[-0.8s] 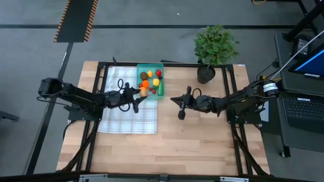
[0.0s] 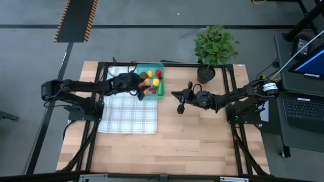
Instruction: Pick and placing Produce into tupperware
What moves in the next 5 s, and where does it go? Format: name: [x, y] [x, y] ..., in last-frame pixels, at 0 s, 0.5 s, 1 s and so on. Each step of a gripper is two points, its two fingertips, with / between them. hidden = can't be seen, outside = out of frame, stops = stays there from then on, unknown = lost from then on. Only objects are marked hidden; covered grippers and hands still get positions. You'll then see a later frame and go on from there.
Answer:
tan potato: [146, 83] [147, 83] [148, 83] [150, 85] [151, 87] [151, 91] stops
robot's left gripper: [148, 81]/[150, 86] [148, 83]/[150, 88] [148, 83]/[150, 88] [149, 85]/[151, 89] [150, 84]/[152, 89] [151, 83]/[153, 89] [146, 88]/[147, 94] [128, 89]/[129, 97] [129, 95]/[128, 102] [129, 98]/[129, 105] [129, 98]/[129, 105]
robot's right gripper: [171, 93]/[171, 93] [171, 93]/[171, 93] [171, 94]/[171, 93] [171, 94]/[172, 93] [172, 94]/[172, 94] [172, 94]/[172, 94] [176, 92]/[176, 92] [192, 92]/[192, 91] [198, 95]/[198, 95] [199, 100]/[199, 99] [199, 100]/[199, 100]

